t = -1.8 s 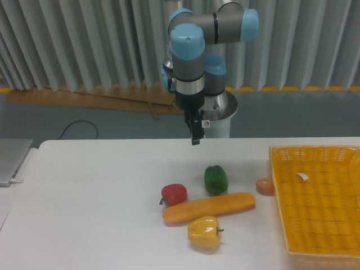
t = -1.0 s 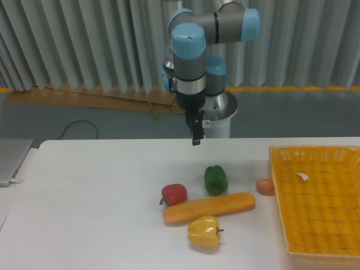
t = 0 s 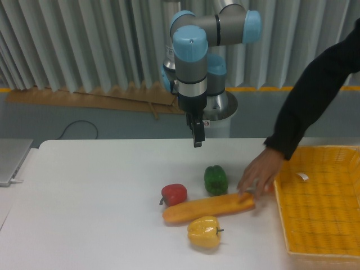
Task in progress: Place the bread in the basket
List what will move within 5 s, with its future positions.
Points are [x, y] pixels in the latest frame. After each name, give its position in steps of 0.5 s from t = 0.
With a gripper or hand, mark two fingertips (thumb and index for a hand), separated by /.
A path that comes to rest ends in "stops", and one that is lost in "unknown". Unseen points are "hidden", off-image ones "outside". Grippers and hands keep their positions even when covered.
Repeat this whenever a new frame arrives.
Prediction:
long bread loaf: [209, 208] [208, 206] [207, 205] [206, 204] [215, 205] [229, 200] [235, 195] stops
yellow woven basket: [319, 202] [319, 202] [319, 202] [319, 202] [319, 202] [319, 202] [319, 202] [319, 198] [320, 190] [321, 189] [323, 187]
brown egg: [265, 186] [237, 176] [208, 165] [179, 155] [174, 182] [169, 186] stops
green bell pepper: [215, 180] [213, 177] [210, 174] [208, 171] stops
yellow bell pepper: [204, 232] [205, 232] [205, 233] [205, 233] [213, 237] [227, 245] [212, 242] [186, 233] stops
human hand: [259, 195]/[241, 198] [234, 183]/[218, 184] [210, 171]/[196, 170] [186, 159]/[173, 156] [217, 187]/[203, 188] [246, 223]/[231, 224] [265, 215]/[246, 215] [284, 166]/[268, 168] [286, 145]/[280, 150] outside outside
gripper: [197, 146]/[191, 126] [195, 146]/[188, 126] [195, 146]/[188, 126] [195, 147]/[188, 126] [195, 147]/[188, 126] [195, 147]/[188, 126] [197, 148]/[190, 127] [201, 153]/[193, 132] [224, 170]/[212, 149] [244, 184]/[229, 163] [250, 209]/[233, 188]

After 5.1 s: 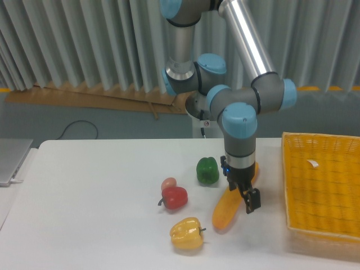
long bread loaf: [235, 195] [235, 195] [235, 195] [235, 195] [235, 195] [234, 195] [234, 195] [233, 194] [234, 194] [238, 195] [244, 194]
gripper: [250, 212]/[234, 191] [242, 205]/[227, 184] [235, 203]/[220, 183] [243, 205]/[227, 184] [244, 211]/[228, 191] [244, 215]/[228, 194] [242, 214]/[226, 193] [238, 211]/[230, 199] [237, 208]/[232, 201] [241, 206]/[235, 199] [245, 203]/[242, 201]

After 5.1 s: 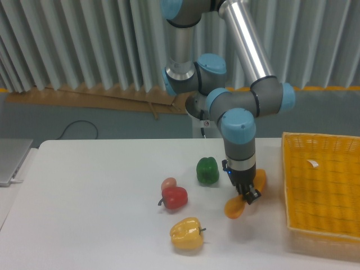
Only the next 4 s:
long bread loaf: [246, 194] [252, 175] [254, 150] [276, 151] [300, 155] [316, 164] [320, 167] [313, 186] [314, 186]
gripper: [245, 202]/[243, 199] [253, 178]/[251, 175] [253, 158]/[250, 156] [272, 156]/[269, 153] [294, 163]/[291, 160] [310, 172]/[306, 169] [329, 179]/[306, 160] [324, 178]/[302, 158] [302, 179]/[282, 158]

